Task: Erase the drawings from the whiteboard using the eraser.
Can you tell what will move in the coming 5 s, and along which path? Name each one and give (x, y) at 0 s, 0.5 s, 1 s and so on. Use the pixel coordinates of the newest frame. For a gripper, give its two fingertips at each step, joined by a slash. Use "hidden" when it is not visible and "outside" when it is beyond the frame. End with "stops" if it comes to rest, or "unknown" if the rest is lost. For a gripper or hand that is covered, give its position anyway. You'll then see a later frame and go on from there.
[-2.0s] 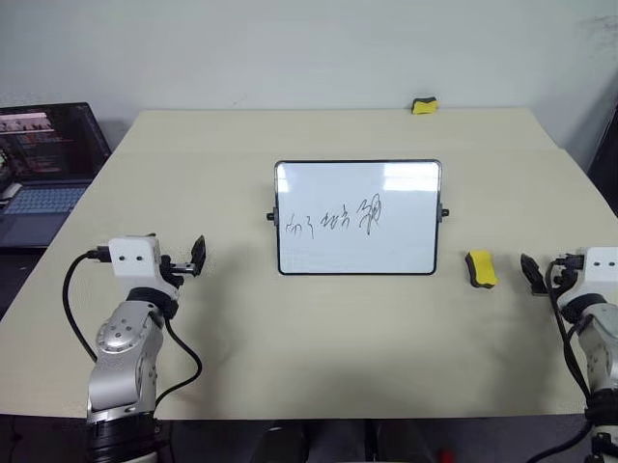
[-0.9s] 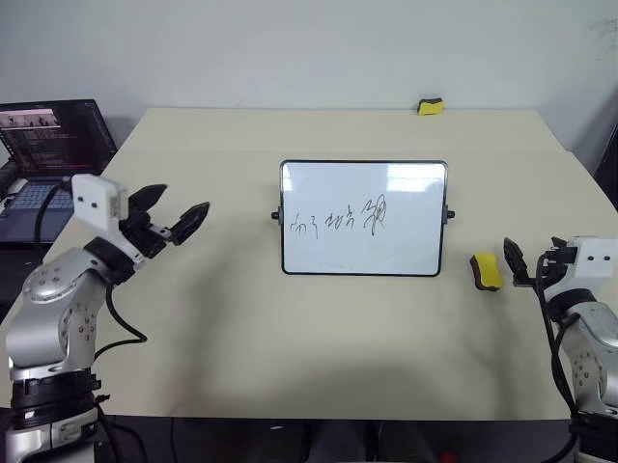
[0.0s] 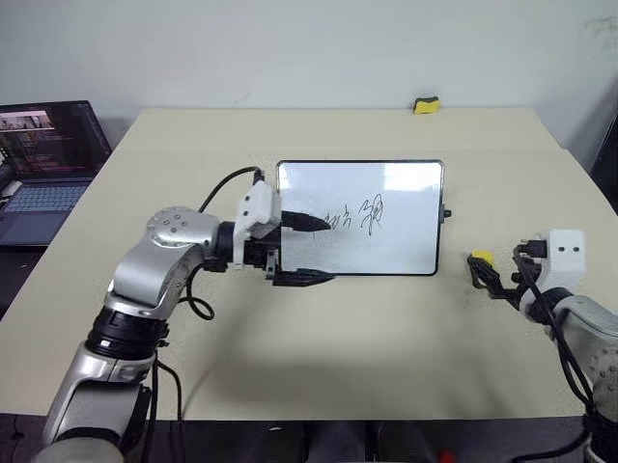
yellow and black eraser: (481, 269) (481, 269) (481, 269) (481, 269) (482, 269) (478, 253) (425, 207) (390, 193) (379, 209) (367, 226) (364, 229)
left gripper: (331, 227)/(336, 277) (355, 231)/(359, 281) (355, 235)/(358, 286) (347, 234)/(351, 283) (343, 234)/(347, 282) (308, 230)/(320, 274) (288, 220)/(306, 258) (279, 215)/(298, 250) (277, 216)/(296, 250) stops
right gripper: (467, 258)/(515, 250) (464, 253)/(509, 249) (458, 253)/(498, 253) (458, 253)/(498, 253) (466, 257)/(491, 255) (458, 245)/(482, 237) (407, 202)/(429, 192) (374, 190)/(393, 178) (364, 208)/(380, 195) (353, 226)/(366, 212) (350, 230)/(363, 216)

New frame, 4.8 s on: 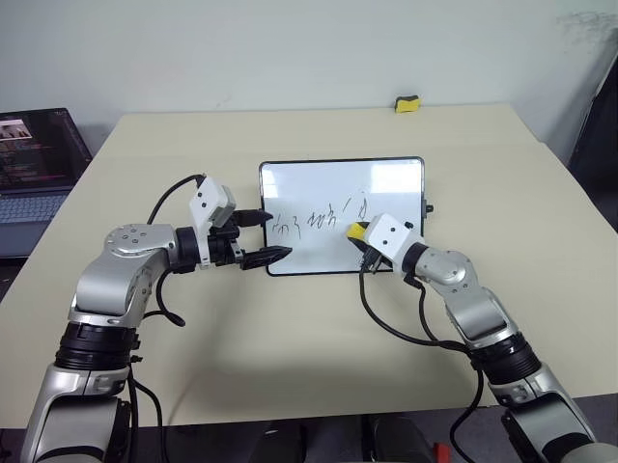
yellow and black eraser: (362, 235) (368, 221) (374, 206) (378, 193) (364, 201) (366, 187) (357, 200) (350, 208) (363, 195) (363, 195) (366, 191)
right gripper: (348, 236)/(360, 222) (354, 221)/(368, 207) (361, 207)/(375, 193) (364, 193)/(380, 179) (351, 203)/(365, 188) (352, 188)/(368, 174) (344, 203)/(358, 187) (337, 210)/(350, 195) (350, 197)/(364, 183) stops

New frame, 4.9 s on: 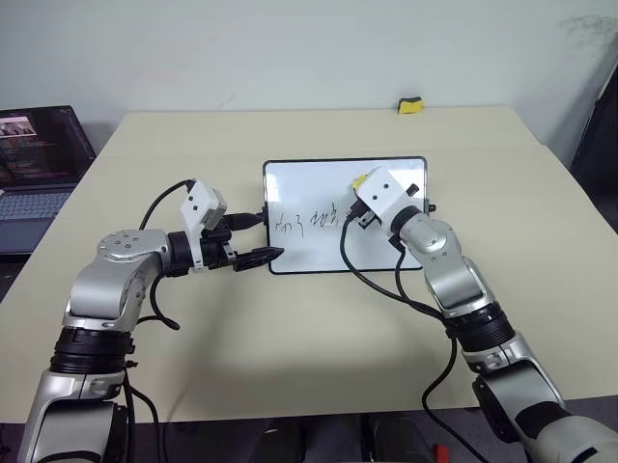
yellow and black eraser: (366, 187) (364, 208) (362, 229) (355, 228) (331, 211) (329, 209) (320, 211) (301, 225) (309, 217) (331, 226) (347, 254)
left gripper: (264, 218)/(285, 250) (253, 225)/(277, 254) (242, 232)/(268, 257) (231, 238)/(260, 262) (235, 232)/(263, 259) (237, 229)/(264, 256) (235, 233)/(261, 260) (234, 235)/(260, 262) (233, 235)/(259, 262) (228, 234)/(256, 260) (225, 234)/(254, 259)
right gripper: (354, 190)/(367, 176) (350, 210)/(362, 196) (345, 231)/(358, 216) (337, 229)/(350, 213) (316, 212)/(327, 197) (316, 211)/(326, 196) (307, 213)/(316, 198) (288, 229)/(295, 212) (295, 219)/(305, 203) (311, 226)/(326, 210) (326, 256)/(340, 239)

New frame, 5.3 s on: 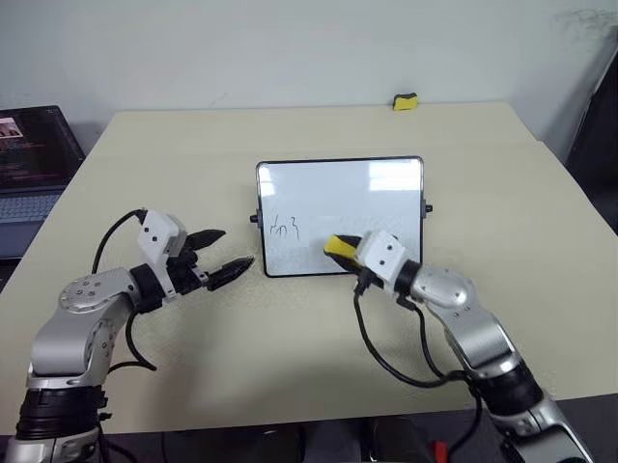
yellow and black eraser: (344, 250) (303, 189) (289, 236) (285, 236) (272, 206) (272, 187) (272, 236) (286, 189) (283, 258) (283, 230) (321, 241)
left gripper: (226, 232)/(255, 258) (229, 247)/(255, 274) (222, 246)/(250, 272) (210, 245)/(239, 268) (206, 245)/(235, 267) (206, 245)/(235, 267) (206, 245)/(235, 267) (206, 245)/(235, 267) (207, 244)/(236, 266) (207, 244)/(236, 266) (237, 241)/(260, 270)
right gripper: (323, 252)/(337, 235) (291, 191)/(300, 176) (277, 240)/(283, 224) (272, 242)/(277, 224) (259, 211)/(265, 193) (263, 192)/(268, 175) (264, 244)/(265, 226) (275, 194)/(281, 176) (271, 265)/(271, 248) (272, 236)/(275, 218) (308, 245)/(315, 229)

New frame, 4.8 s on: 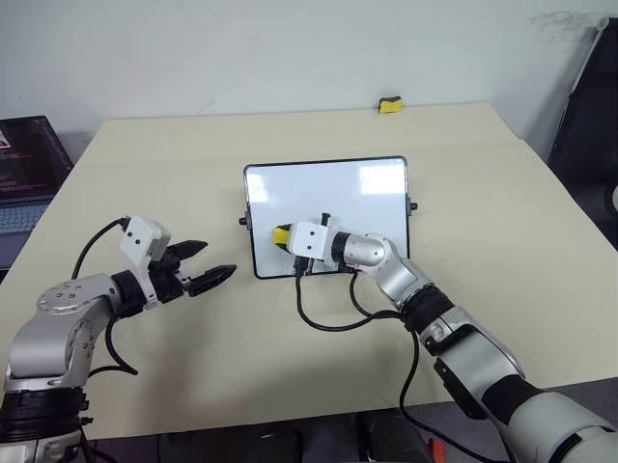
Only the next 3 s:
yellow and black eraser: (287, 237) (372, 246) (440, 263) (467, 278) (467, 275) (469, 276) (473, 279)
left gripper: (209, 243)/(238, 266) (279, 238)/(295, 276) (346, 242)/(349, 291) (385, 253)/(380, 304) (370, 245)/(371, 292) (302, 240)/(322, 271) (224, 244)/(264, 256)
right gripper: (275, 244)/(278, 226) (357, 248)/(370, 233) (424, 258)/(445, 248) (453, 267)/(475, 263) (451, 255)/(482, 253) (438, 259)/(482, 255) (433, 289)/(482, 280)

